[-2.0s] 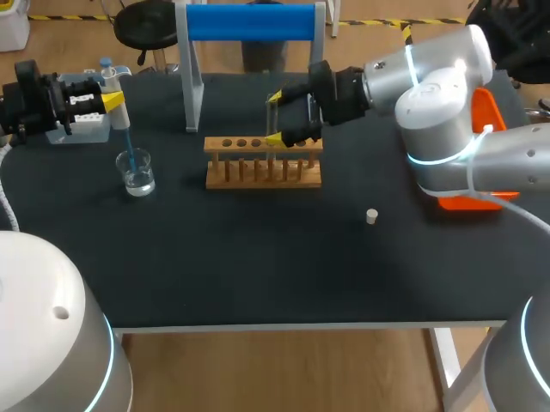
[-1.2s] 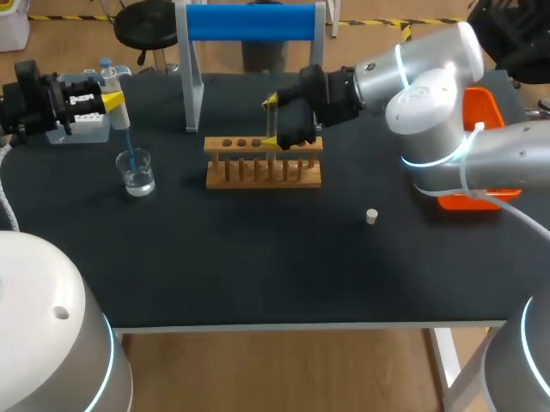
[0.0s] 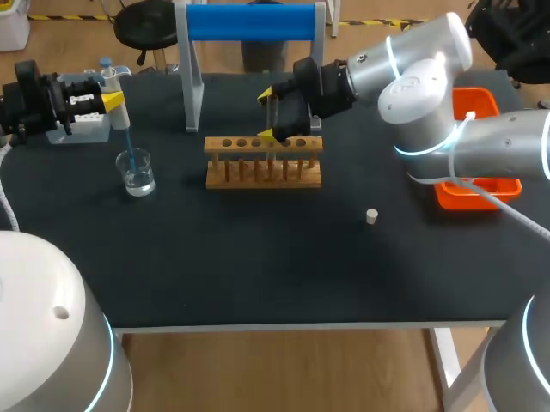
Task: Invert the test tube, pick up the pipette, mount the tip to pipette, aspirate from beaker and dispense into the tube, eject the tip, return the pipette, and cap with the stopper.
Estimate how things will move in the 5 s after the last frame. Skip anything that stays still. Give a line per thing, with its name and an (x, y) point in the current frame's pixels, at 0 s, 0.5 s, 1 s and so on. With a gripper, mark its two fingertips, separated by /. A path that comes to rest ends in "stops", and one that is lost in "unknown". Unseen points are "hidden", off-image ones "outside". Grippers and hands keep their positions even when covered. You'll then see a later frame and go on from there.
white pipette with blue tip: (117, 110) (117, 110) (117, 110) (117, 110) (117, 109) (119, 97) (125, 68) (157, 41) (184, 28) (188, 28) (208, 22)
robot's left gripper: (120, 84)/(123, 92) (120, 84)/(123, 92) (120, 84)/(123, 92) (120, 84)/(123, 92) (120, 84)/(123, 92) (119, 72)/(122, 80) (127, 34)/(130, 43) outside/(170, 6) outside outside outside

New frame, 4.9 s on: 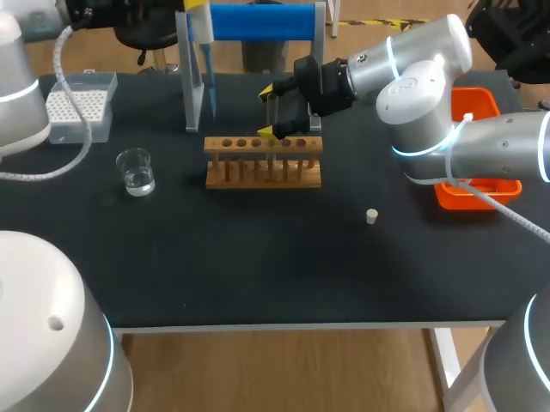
white pipette with blue tip: (202, 25) (235, 9) (242, 4) (247, 1) (254, 0) (261, 0) (265, 0) (266, 0) (268, 2) (270, 3) (272, 5)

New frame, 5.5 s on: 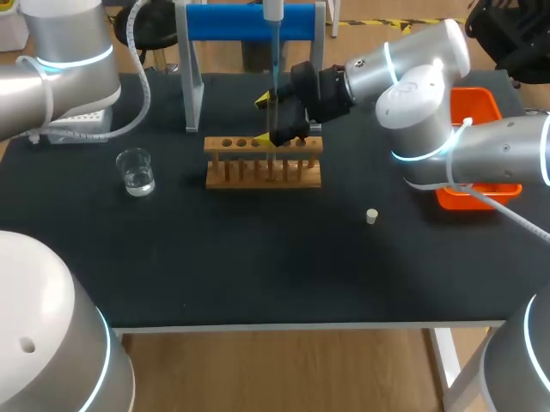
white pipette with blue tip: (273, 6) (273, 9) (272, 13) (271, 16) (270, 17) (270, 13) (272, 9) (272, 13) (272, 16) stops

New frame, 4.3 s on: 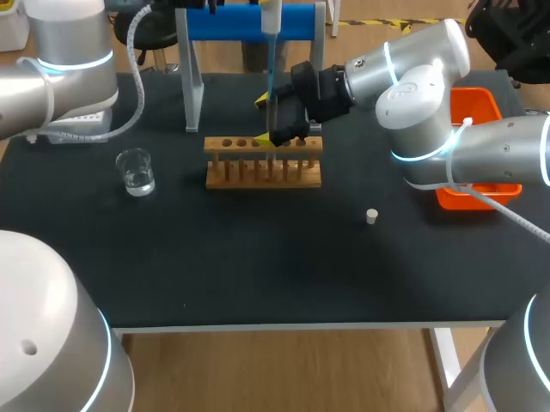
white pipette with blue tip: (272, 18) (273, 19) (274, 19) (273, 20) (272, 23) (271, 27) (271, 31) (270, 36) (269, 40) (269, 44) (269, 47)
robot's left gripper: outside outside outside outside outside outside outside/(281, 4) outside/(280, 8) (281, 4)/(280, 13) (280, 9)/(279, 18) (280, 11)/(279, 21)

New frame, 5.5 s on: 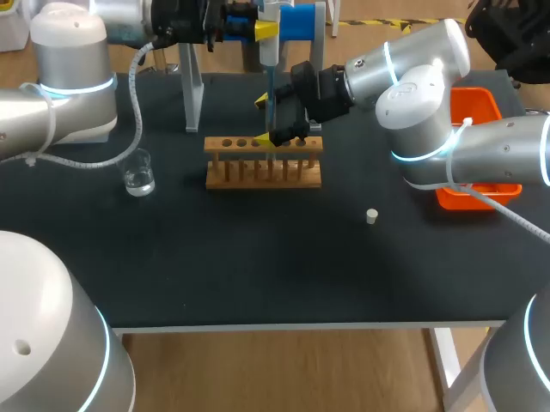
robot's right gripper: (254, 140)/(254, 108) (254, 140)/(254, 108) (254, 140)/(254, 108) (254, 140)/(254, 108) (254, 140)/(254, 108) (254, 140)/(254, 108) (254, 140)/(254, 108) (254, 140)/(254, 108) (273, 135)/(275, 104) (300, 119)/(303, 87) (333, 72)/(341, 41)

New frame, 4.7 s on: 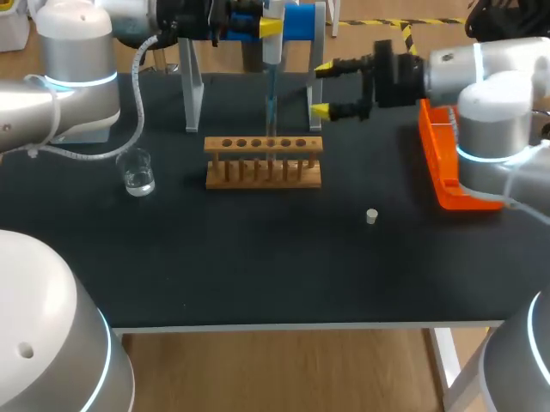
robot's right gripper: (310, 105)/(314, 72) (349, 40)/(356, 17) outside outside outside outside outside outside outside outside outside

